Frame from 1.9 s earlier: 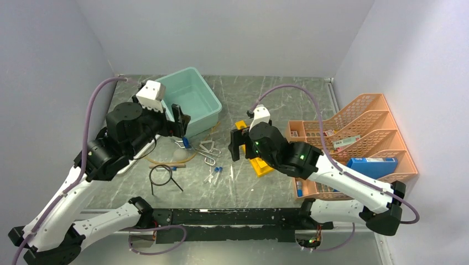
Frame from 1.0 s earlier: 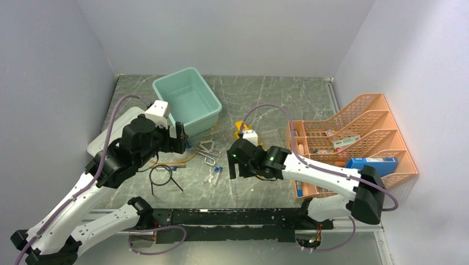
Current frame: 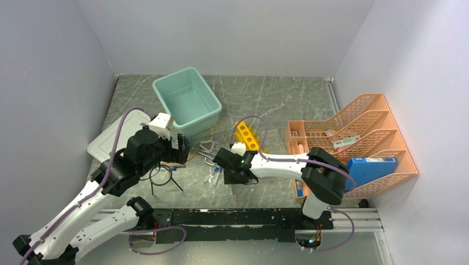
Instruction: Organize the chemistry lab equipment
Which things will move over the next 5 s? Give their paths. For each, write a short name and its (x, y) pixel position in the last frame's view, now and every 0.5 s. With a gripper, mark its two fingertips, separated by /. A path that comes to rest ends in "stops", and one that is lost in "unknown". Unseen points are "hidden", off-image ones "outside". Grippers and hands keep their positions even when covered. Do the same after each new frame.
clear glass test tube: (233, 182) (233, 182) (232, 177) (230, 163) (231, 138) (226, 126) (222, 125) (220, 126) (218, 129) (218, 139) (217, 143)
robot's left gripper: (168, 141)/(190, 147) (168, 142)/(190, 147) (169, 142)/(191, 148) (177, 141)/(198, 148) (200, 138)/(214, 143) (220, 137)/(227, 142) (226, 140)/(227, 144) (226, 142)/(226, 144) (224, 145)/(224, 146) (217, 158)/(218, 160) (215, 165)/(215, 167)
robot's right gripper: (228, 181)/(238, 181) (230, 181)/(235, 181) (231, 180)/(235, 180) (224, 162)/(227, 162) (228, 132)/(232, 133) (225, 121)/(227, 120) (218, 121)/(220, 120) (217, 122)/(219, 122) (216, 126)/(224, 124) (218, 130)/(226, 124) (218, 135)/(222, 130)

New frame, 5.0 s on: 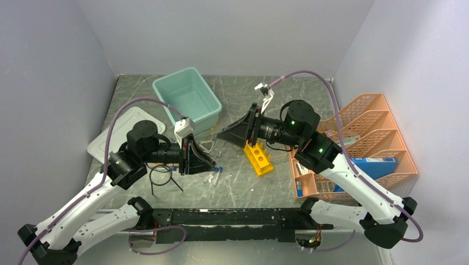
clear glass test tube: (217, 143) (219, 144) (228, 139) (246, 126) (249, 118) (245, 118) (243, 120) (243, 124) (243, 127) stops
robot's left gripper: (215, 165)/(215, 167) (215, 165)/(215, 168) (199, 138)/(212, 151) (180, 138)/(198, 147) (178, 142)/(197, 151) (171, 140)/(191, 148) stops
robot's right gripper: (218, 134)/(222, 130) (221, 132)/(222, 130) (229, 128)/(232, 127) (248, 109)/(251, 108) (247, 102)/(251, 102) (244, 104)/(248, 104) (244, 106)/(248, 106) (245, 114)/(248, 114) (246, 118)/(249, 117) (243, 117)/(256, 117) (252, 134)/(266, 133)

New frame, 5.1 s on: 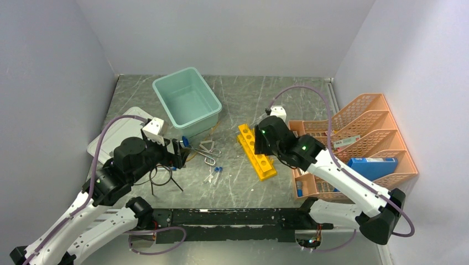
clear glass test tube: (243, 127) (243, 127) (243, 127) (244, 127) (244, 121) (243, 108) (244, 92) (256, 81) (273, 75) (280, 74) (281, 75)
yellow test tube rack: (256, 152) (256, 152) (256, 152) (256, 152) (254, 147) (252, 134) (249, 119) (258, 106) (271, 100) (277, 99) (278, 99)
robot's right gripper: (256, 145)/(269, 144) (257, 165)/(270, 163) (258, 164)/(271, 162) (258, 164)/(269, 162) (256, 160)/(265, 159) (248, 146)/(257, 145) (245, 127)/(253, 127) (250, 112)/(258, 113) (265, 106)/(273, 107) (272, 105)/(280, 106) (270, 102)/(282, 105)

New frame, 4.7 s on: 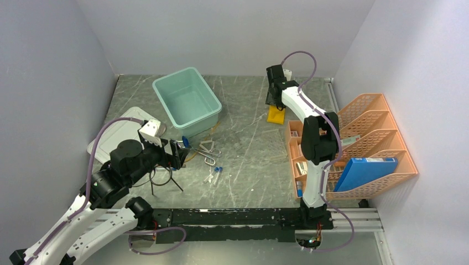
robot's left gripper: (169, 141)/(189, 149) (169, 141)/(189, 148) (168, 141)/(188, 149) (169, 141)/(189, 149) (170, 141)/(189, 149) (170, 141)/(189, 149) (169, 141)/(189, 149) (168, 141)/(188, 149) (171, 141)/(190, 150) (181, 144)/(199, 152) (201, 145)/(213, 153)
robot's right gripper: (272, 104)/(280, 106) (270, 102)/(282, 105) (270, 107)/(283, 110) (249, 139)/(261, 139) (227, 168)/(238, 166) (216, 175)/(225, 174) (214, 177)/(221, 177) (217, 178)/(222, 178) (224, 178)/(226, 178) (224, 163)/(226, 163) (222, 139)/(224, 139)

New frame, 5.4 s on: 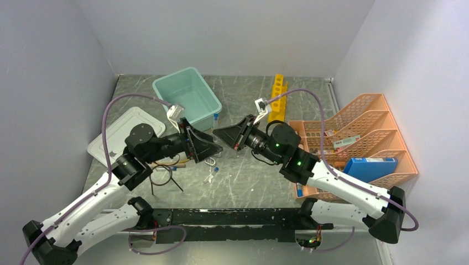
small blue-capped tube: (215, 127) (215, 128) (216, 128) (217, 131) (216, 142) (214, 155) (213, 164) (216, 162) (221, 157) hidden hidden
robot's left gripper: (216, 139)/(222, 147) (220, 138)/(221, 143) (220, 140)/(221, 142) (220, 141)/(220, 142) (215, 151)/(216, 153) (213, 165)/(213, 167) (212, 169)/(212, 171) (212, 168)/(212, 172) (202, 146)/(212, 163) (186, 140)/(202, 152) (182, 142)/(199, 153)
robot's right gripper: (215, 130)/(216, 130) (214, 133)/(215, 132) (215, 133)/(216, 132) (216, 135)/(218, 132) (218, 138)/(226, 131) (214, 152)/(220, 145) (213, 158)/(216, 155) (217, 156)/(217, 155) (232, 149)/(232, 149) (260, 137)/(261, 137) (274, 128)/(275, 129)

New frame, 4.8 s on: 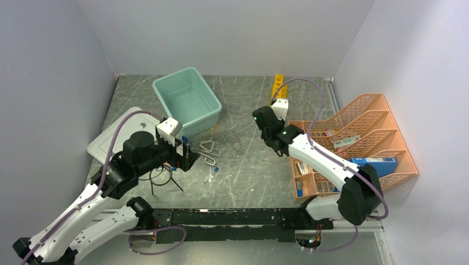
robot's left gripper: (182, 142)/(200, 153) (181, 142)/(198, 154) (179, 142)/(197, 153) (179, 141)/(197, 152) (179, 141)/(197, 152) (179, 141)/(197, 152) (179, 141)/(197, 152) (179, 141)/(197, 152) (179, 141)/(196, 152) (173, 139)/(192, 149) (170, 139)/(190, 148)
robot's right gripper: (270, 131)/(271, 131) (277, 125)/(278, 125) (277, 123)/(278, 123) (277, 124)/(278, 124) (277, 127)/(278, 127) (274, 127)/(279, 129) (272, 124)/(278, 126) (256, 115)/(264, 117) (224, 148)/(233, 148) (215, 170)/(224, 170) (209, 173)/(218, 174)

